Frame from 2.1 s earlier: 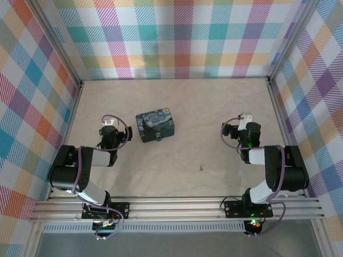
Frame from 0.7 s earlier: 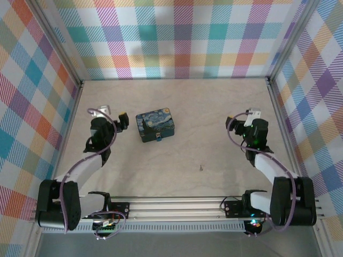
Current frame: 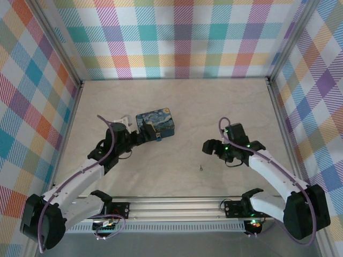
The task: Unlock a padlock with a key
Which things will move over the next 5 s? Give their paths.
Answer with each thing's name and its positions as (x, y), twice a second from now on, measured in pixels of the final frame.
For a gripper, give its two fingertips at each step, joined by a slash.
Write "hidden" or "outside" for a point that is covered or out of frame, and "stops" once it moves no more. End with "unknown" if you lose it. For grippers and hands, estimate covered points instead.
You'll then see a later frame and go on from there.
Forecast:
small metal key: (201, 168) (201, 168) (201, 168) (201, 168) hidden hidden hidden (192, 143) (191, 142) (191, 142) (188, 138)
robot's left gripper: (138, 130)/(152, 125) (150, 134)/(164, 129) (149, 133)/(164, 129) (149, 133)/(164, 129) (149, 132)/(163, 127) (148, 131)/(163, 127) (150, 130)/(164, 125) (171, 128)/(179, 126) (187, 131)/(192, 131) (192, 132)/(192, 132) (187, 126)/(187, 126)
robot's right gripper: (205, 147)/(219, 151) (199, 163)/(208, 164) (198, 165)/(205, 165) (200, 167)/(205, 167) (201, 167)/(204, 167) (202, 167)/(202, 167) (200, 162)/(200, 162) (194, 143)/(194, 143) (193, 140)/(193, 140) (193, 140)/(193, 140) (195, 138)/(200, 137)

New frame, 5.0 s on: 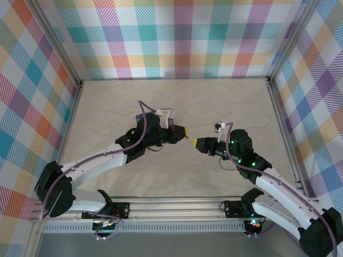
blue Starry Night tin box: (155, 125) (155, 125) (155, 125) (155, 125) (155, 125) (155, 125) (155, 125) (163, 125) (172, 127) (177, 127) (176, 127)
small blue padlock: hidden hidden hidden hidden hidden (159, 138) (159, 138) (159, 139) (163, 139) (169, 140) (169, 140)
small metal key: (188, 138) (188, 137) (188, 136) (189, 136) (190, 138) (199, 141) (207, 143) (213, 143) (215, 143) (214, 144) (204, 142)
robot's left gripper: (187, 126)/(187, 126) (188, 125)/(188, 125) (188, 124)/(188, 124) (188, 124)/(188, 124) (181, 123)/(188, 124) (161, 111)/(175, 111) (168, 114)/(181, 116) (175, 121)/(188, 124) (181, 127)/(193, 130) (188, 127)/(200, 130) (168, 120)/(182, 124)
robot's right gripper: (195, 138)/(200, 137) (187, 137)/(190, 136) (187, 136)/(189, 135) (188, 135)/(189, 135) (191, 137)/(191, 137) (202, 141)/(202, 141) (210, 145)/(210, 145) (215, 145)/(215, 145) (217, 145)/(217, 145) (216, 146)/(216, 146) (206, 143)/(206, 143)

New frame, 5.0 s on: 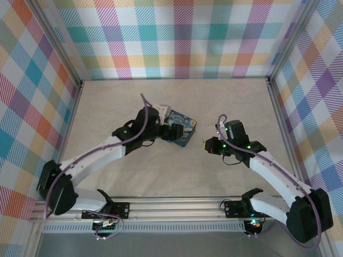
small metal key: (204, 142) (188, 133) (181, 127) stops
robot's left gripper: (167, 120)/(182, 124) (155, 134)/(171, 137) (158, 137)/(171, 136) (161, 134)/(173, 136) (163, 135)/(174, 138) (167, 134)/(174, 136) (173, 136)/(178, 138) (173, 136)/(178, 137) (171, 134)/(176, 135) (171, 134)/(174, 134) (172, 133)/(174, 133)
robot's right gripper: (206, 143)/(206, 143) (186, 131)/(186, 131) (182, 128)/(182, 128) (182, 128)/(182, 128) stops

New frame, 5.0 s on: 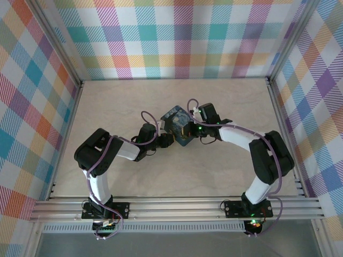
small metal key: (182, 129) (185, 143) (183, 147) (182, 149) (182, 147) (181, 147) (182, 148) (182, 149) (183, 148) (183, 148) (185, 152)
robot's left gripper: (171, 133)/(174, 133) (174, 134)/(176, 134) (177, 136)/(179, 136) (178, 137)/(180, 137) stops
robot's right gripper: (184, 130)/(184, 130) (187, 143)/(187, 143) (185, 147)/(185, 147) (184, 149)/(185, 149) (184, 147)/(184, 147) (183, 146)/(183, 146) (184, 148)/(184, 148) (184, 149)/(184, 149) (185, 148)/(185, 148) (186, 148)/(186, 148) (188, 152)/(188, 152)

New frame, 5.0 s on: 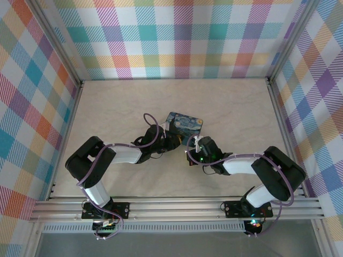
small metal key: (185, 152) (185, 151) (185, 150) (184, 148) (183, 147) (183, 146) (183, 146) (184, 146) stops
robot's right gripper: (188, 152)/(188, 152) (187, 151)/(187, 151) (186, 150)/(186, 150) (185, 147)/(185, 147) (185, 147)/(185, 147) (185, 146)/(185, 146) (185, 146)/(185, 146) (186, 146)/(186, 146) stops

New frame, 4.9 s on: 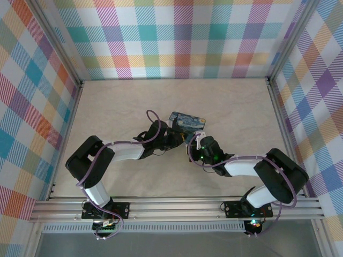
robot's left gripper: (182, 137)/(184, 136) (182, 137)/(184, 136) (182, 137)/(184, 136) (182, 137)/(184, 136) (182, 137)/(185, 136) (182, 137)/(184, 136) (182, 136)/(184, 136) (183, 136)/(185, 135) (182, 139)/(186, 137) (177, 140)/(186, 136) (174, 141)/(179, 137)

